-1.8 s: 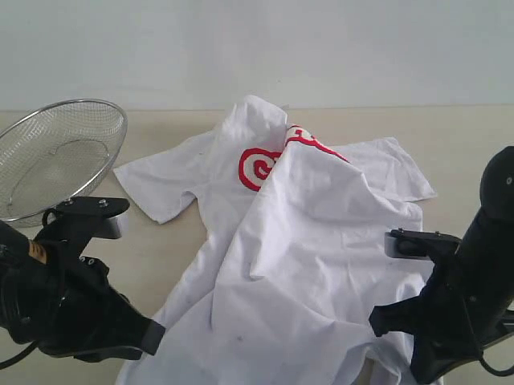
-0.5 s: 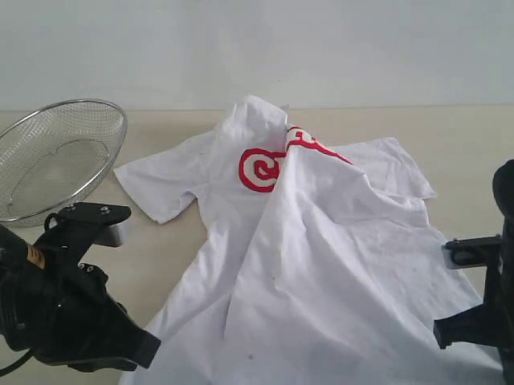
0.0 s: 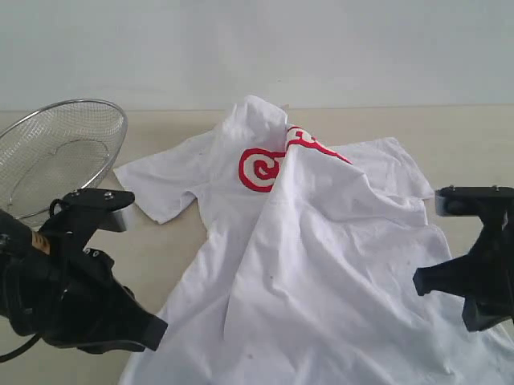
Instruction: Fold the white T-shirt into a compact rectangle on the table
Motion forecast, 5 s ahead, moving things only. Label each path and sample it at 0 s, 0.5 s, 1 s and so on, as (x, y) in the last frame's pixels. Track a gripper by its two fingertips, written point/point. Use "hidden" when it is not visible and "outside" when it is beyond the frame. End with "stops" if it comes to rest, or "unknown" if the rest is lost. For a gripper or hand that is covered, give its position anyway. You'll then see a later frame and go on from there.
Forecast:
white T-shirt with red lettering: (312, 269) (312, 269) (312, 269) (312, 269) (312, 269) (316, 268) (322, 268) (322, 268) (322, 267) (322, 265) (323, 261)
robot's left gripper: (146, 339)/(148, 340) (166, 205)/(169, 205) (195, 156)/(197, 156) (207, 167)/(209, 167) (204, 169)/(206, 169) (204, 169)/(206, 169) (215, 163)/(217, 163) (216, 165)/(218, 165) (196, 170)/(198, 170) (183, 171)/(185, 172) (173, 170)/(175, 171)
robot's right gripper: (473, 326)/(473, 326) (394, 142)/(394, 142) (348, 137)/(348, 137) (337, 156)/(338, 157) (342, 159)/(342, 159) (372, 150)/(372, 150) (372, 151)/(372, 151) (358, 153)/(358, 153) (376, 153)/(376, 153) (428, 150)/(428, 150) (461, 145)/(461, 145)

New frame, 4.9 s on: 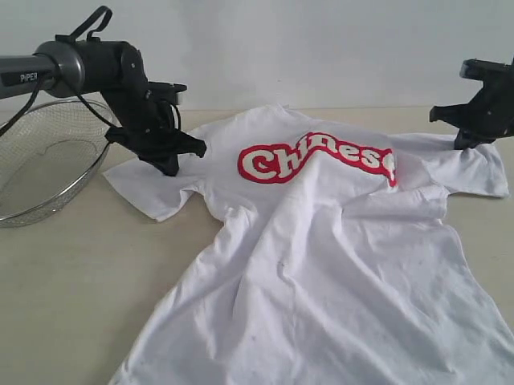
robot's left gripper: (170, 172)/(172, 172) (188, 165)/(190, 165) (188, 168)/(190, 168) (188, 168)/(190, 168) (187, 171)/(189, 172) (203, 145)/(205, 145) (223, 203)/(225, 203) (205, 311)/(208, 312) (166, 374)/(169, 375) outside outside
robot's right gripper: (461, 147)/(462, 147) (410, 124)/(411, 124) (401, 152)/(401, 152) (412, 144)/(412, 144) (441, 140)/(442, 140) (454, 92)/(454, 92) (423, 146)/(423, 146) (387, 262)/(387, 262) (429, 345)/(430, 345) (429, 349)/(429, 349) outside

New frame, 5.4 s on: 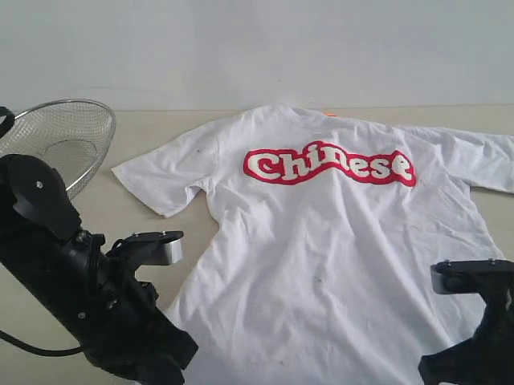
white T-shirt with red lettering: (330, 256) (332, 256) (332, 256) (332, 256) (328, 256) (323, 256) (318, 257) stops
robot's left gripper: outside (180, 374)/(183, 375) (192, 325)/(195, 326) (175, 355)/(177, 356) (148, 359)/(151, 360) outside outside (152, 298)/(155, 299) (210, 211)/(212, 212) (209, 225)/(211, 226) (208, 226)/(210, 227)
robot's right gripper: outside outside (479, 339)/(480, 339) (465, 325)/(466, 325) (464, 324)/(464, 324) (461, 321)/(461, 321) (452, 300)/(453, 300) (434, 189)/(435, 189) (401, 139)/(401, 139) (390, 176)/(390, 176) (388, 172)/(388, 172)

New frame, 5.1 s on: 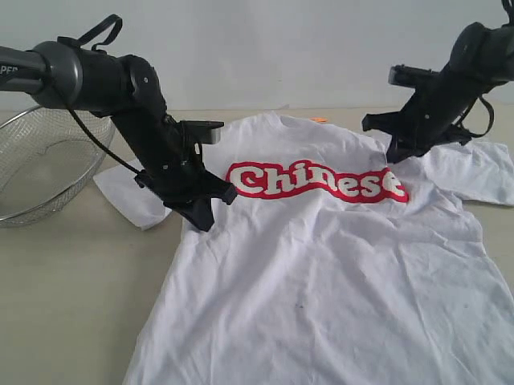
robot's right gripper: (389, 160)/(389, 160) (385, 125)/(385, 125) (384, 137)/(384, 137) (383, 144)/(383, 144) (386, 140)/(386, 140) (401, 135)/(402, 135) (402, 113)/(402, 113) (380, 131)/(381, 131) (396, 135)/(396, 135) (402, 130)/(402, 130) (400, 116)/(400, 116)

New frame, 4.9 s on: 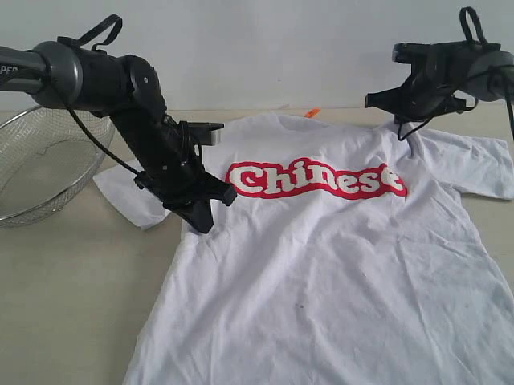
robot's left gripper: (207, 228)/(209, 229) (211, 219)/(213, 219) (210, 216)/(212, 216) (212, 216)/(214, 216) (196, 224)/(198, 224) (168, 214)/(171, 215) (199, 173)/(202, 174) stops
robot's right gripper: (400, 119)/(400, 119) (405, 106)/(406, 106) (403, 92)/(428, 97) (419, 94)/(444, 100) (470, 111)/(496, 118) (443, 113)/(466, 122) (434, 116)/(437, 117) (424, 136)/(424, 136) (427, 138)/(427, 138) (446, 140)/(446, 140) (444, 136)/(445, 136)

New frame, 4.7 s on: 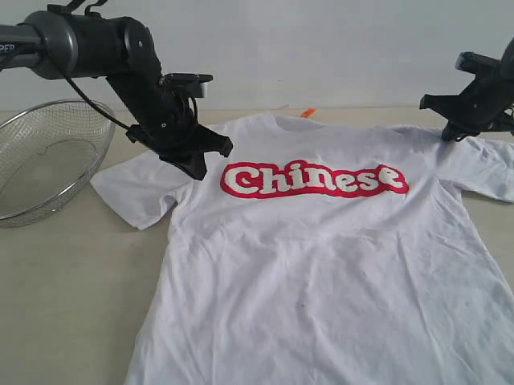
white T-shirt with red lettering: (315, 253) (315, 253) (315, 253) (315, 253) (315, 253) (315, 253) (312, 259) (310, 263) (309, 264) (310, 265) (312, 267)
robot's left gripper: (201, 175)/(203, 175) (203, 178)/(205, 178) (200, 192)/(203, 192) (198, 203)/(200, 204) (227, 291)/(229, 292) (209, 337)/(212, 338) (197, 366)/(199, 367) outside (215, 304)/(218, 305) (215, 320)/(218, 321) (205, 359)/(207, 360)
robot's right gripper: (450, 141)/(450, 141) (438, 126)/(438, 126) (419, 94)/(419, 94) (410, 151)/(410, 152) (387, 276)/(387, 276) (388, 302)/(388, 302) (395, 325)/(395, 325) (407, 355)/(407, 355) (404, 255)/(404, 255) (411, 283)/(411, 283) (435, 307)/(435, 307)

